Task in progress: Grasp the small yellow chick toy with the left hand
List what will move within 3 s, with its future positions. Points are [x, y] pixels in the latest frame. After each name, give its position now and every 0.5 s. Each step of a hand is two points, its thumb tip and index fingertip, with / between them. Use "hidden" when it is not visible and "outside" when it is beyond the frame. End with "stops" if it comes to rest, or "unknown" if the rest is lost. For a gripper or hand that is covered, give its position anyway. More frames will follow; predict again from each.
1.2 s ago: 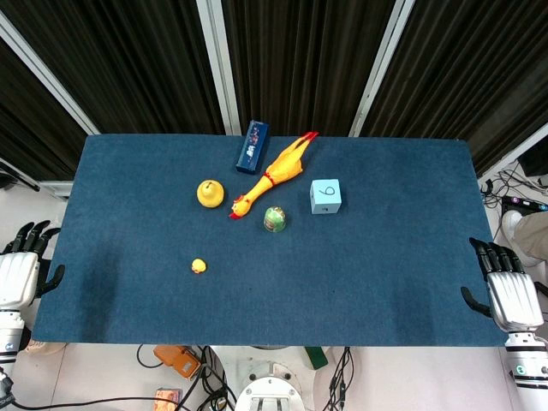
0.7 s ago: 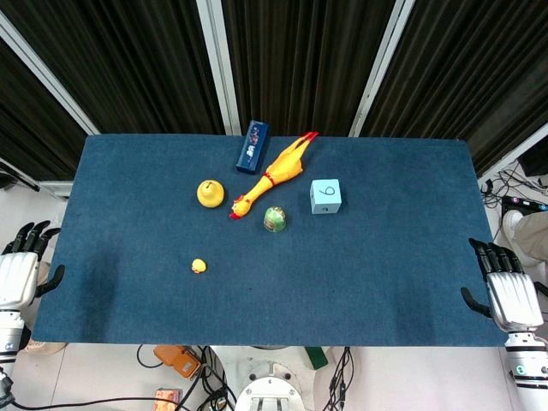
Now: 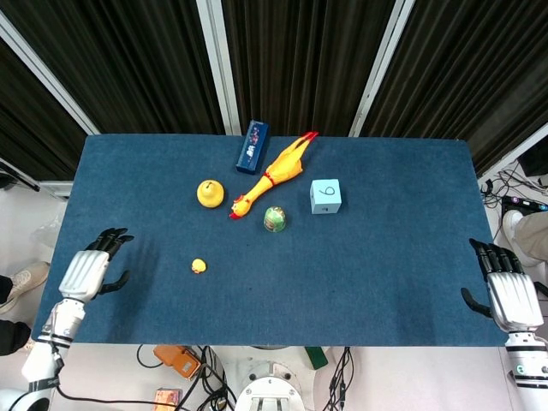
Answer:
left robot hand: [128, 272]/[133, 237] [161, 271]/[170, 236] [179, 277]/[187, 249] [197, 278]/[206, 252] [199, 276]/[207, 256] [196, 271]/[202, 257] [196, 270]/[203, 256]

